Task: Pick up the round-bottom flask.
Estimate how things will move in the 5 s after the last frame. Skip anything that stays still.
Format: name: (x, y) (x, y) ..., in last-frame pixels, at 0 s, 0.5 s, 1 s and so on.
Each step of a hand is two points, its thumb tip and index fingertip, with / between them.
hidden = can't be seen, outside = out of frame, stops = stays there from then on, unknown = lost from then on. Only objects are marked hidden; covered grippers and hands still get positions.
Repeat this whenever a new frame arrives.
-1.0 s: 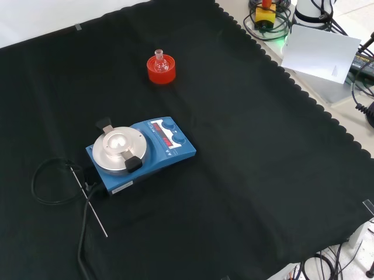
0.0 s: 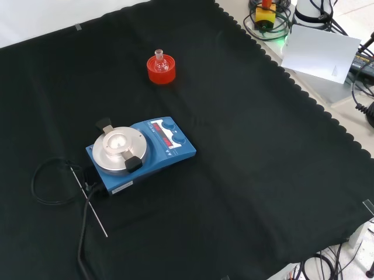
five-fingered robot hand: outside outside outside outside (164, 32)/(139, 27) (163, 41)/(140, 37) (166, 52)/(144, 48) (166, 56)/(145, 51) (165, 57)/(144, 52) stops

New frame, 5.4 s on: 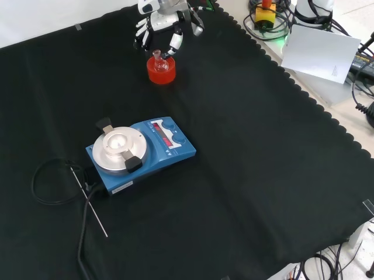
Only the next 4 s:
clear glass round-bottom flask: (160, 62) (160, 63) (160, 63) (160, 64) (160, 64) (160, 64) (158, 63) (155, 60) (154, 52)
five-fingered robot hand: (163, 58)/(147, 55) (162, 58)/(145, 55) (162, 59)/(144, 55) (161, 60)/(142, 55) (161, 64)/(142, 59) (160, 64)/(145, 60) (160, 62)/(146, 58) (160, 57)/(147, 54) (160, 48)/(146, 46)

